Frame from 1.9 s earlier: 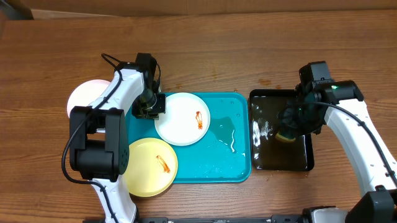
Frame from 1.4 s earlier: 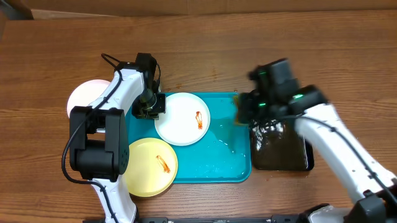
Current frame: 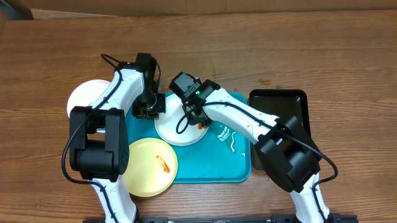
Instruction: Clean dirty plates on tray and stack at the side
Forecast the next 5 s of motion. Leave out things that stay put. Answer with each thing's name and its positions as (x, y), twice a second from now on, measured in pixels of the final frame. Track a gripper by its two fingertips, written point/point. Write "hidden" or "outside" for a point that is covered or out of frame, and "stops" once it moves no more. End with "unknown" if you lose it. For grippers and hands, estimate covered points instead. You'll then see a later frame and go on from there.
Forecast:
green and yellow sponge: (200, 120) (200, 124) (198, 127) (197, 127) (194, 127) (193, 120) (216, 97) (215, 100) (192, 112) (182, 118) (176, 122)
robot's right gripper: (204, 113)/(204, 113) (204, 117)/(204, 117) (200, 120)/(200, 120) (198, 121)/(198, 121) (193, 124)/(193, 124) (190, 117)/(190, 117) (226, 93)/(226, 93) (201, 100)/(201, 100) (193, 112)/(193, 112) (178, 121)/(178, 121) (175, 121)/(175, 121)

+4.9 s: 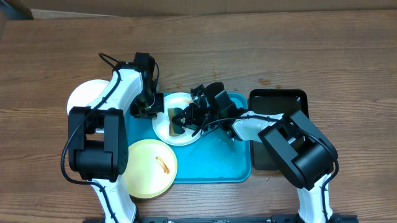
white plate: (180, 119) (180, 119) (180, 119) (180, 119) (180, 119) (178, 119) (179, 119) (179, 119) (179, 119) (178, 114) (178, 103)
green and yellow sponge: (176, 122) (178, 121) (184, 115) (199, 88) (221, 71) (166, 102) (176, 101) (178, 98) (176, 101) (193, 107) (240, 114)
robot's right gripper: (175, 121)/(175, 121) (177, 123)/(177, 123) (186, 116)/(186, 116) (200, 88)/(200, 88) (219, 72)/(219, 72) (168, 101)/(168, 101) (179, 100)/(179, 100) (178, 96)/(178, 96) (179, 99)/(179, 99) (179, 114)/(179, 114) (193, 102)/(193, 102)

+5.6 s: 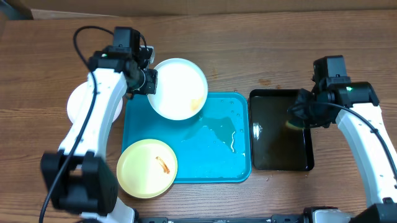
white plate: (177, 89) (185, 95) (188, 97) (189, 98) (189, 98) (144, 92) (90, 96) (89, 104) (92, 104) stops
green and yellow sponge: (295, 121) (292, 134) (291, 139) (290, 138) (290, 138) (284, 142) (282, 144) (282, 143) stops
robot's left gripper: (149, 87)/(149, 87) (154, 88)/(154, 88) (173, 89)/(173, 89) (189, 86)/(189, 86) (179, 85)/(179, 85) (115, 89)/(115, 89) (51, 110)/(51, 110) (65, 117)/(66, 116) (62, 122)/(80, 104) (86, 142)/(109, 125) (107, 160)/(127, 146)
robot's right gripper: (298, 114)/(298, 114) (294, 135)/(294, 135) (293, 132)/(294, 132) (293, 132)/(294, 132) (292, 132)/(294, 133) (278, 136)/(290, 139) (271, 134)/(296, 141) (270, 138)/(296, 144) (280, 138)/(285, 139) (281, 150)/(286, 152) (272, 144)/(293, 150)

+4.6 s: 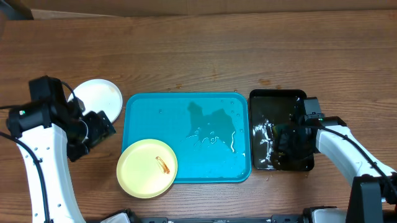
yellow plate: (147, 168) (147, 168) (147, 168) (148, 168) (152, 166) (159, 161) stops
robot's left gripper: (91, 148)/(114, 131) (110, 159)/(127, 147) (113, 164)/(130, 150) (113, 166)/(131, 152) (125, 170)/(135, 162) (130, 149)/(137, 144) (127, 161)/(145, 152) (135, 170)/(141, 167) (135, 135)/(135, 135) (129, 175)/(148, 164) (130, 181)/(146, 170)
robot's right gripper: (278, 149)/(289, 152) (269, 142)/(296, 150) stops

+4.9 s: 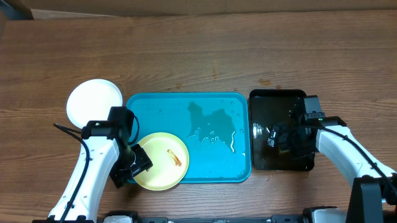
yellow plate: (159, 161) (158, 154) (157, 137) (157, 126) (160, 131) stops
green and yellow sponge: (283, 140) (283, 140) (283, 140) (283, 140) (281, 140) (280, 140) (282, 141) (283, 141) (280, 141) (281, 131) (287, 126)
robot's left gripper: (128, 183)/(146, 171) (139, 184)/(143, 182) (132, 139)/(132, 139) (131, 139)/(131, 139) (133, 143)/(133, 143) (133, 143)/(133, 143) (131, 143)/(135, 142) (125, 145)/(136, 140) (127, 144)/(137, 141) (132, 143)/(133, 143) (128, 145)/(138, 141)
robot's right gripper: (269, 142)/(296, 150) (269, 142)/(296, 150) (269, 142)/(296, 150) (269, 142)/(296, 150) (269, 142)/(296, 150) (281, 143)/(286, 144) (273, 127)/(295, 132) (276, 136)/(287, 139) (277, 141)/(288, 143) (283, 129)/(284, 129) (285, 130)/(285, 130)

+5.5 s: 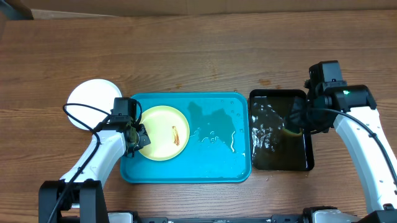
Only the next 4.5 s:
yellow plate: (161, 133) (163, 134) (164, 134) (165, 134) (162, 135) (160, 135) (158, 136) (153, 136) stops
green and yellow sponge: (292, 125) hidden hidden hidden hidden hidden hidden (163, 136) (163, 131) (168, 124)
robot's left gripper: (137, 143)/(137, 143) (135, 149)/(147, 145) (137, 139)/(137, 139) (137, 136)/(137, 136) (138, 136)/(138, 136) (141, 140)/(141, 140) stops
robot's right gripper: (296, 122)/(296, 122) (261, 116)/(261, 116) (205, 116)/(205, 116) (191, 128)/(191, 128) (188, 121)/(188, 121) (181, 128)/(181, 128) (182, 136)/(182, 136) (167, 137)/(167, 137) (165, 127)/(165, 127) (159, 137)/(159, 137)

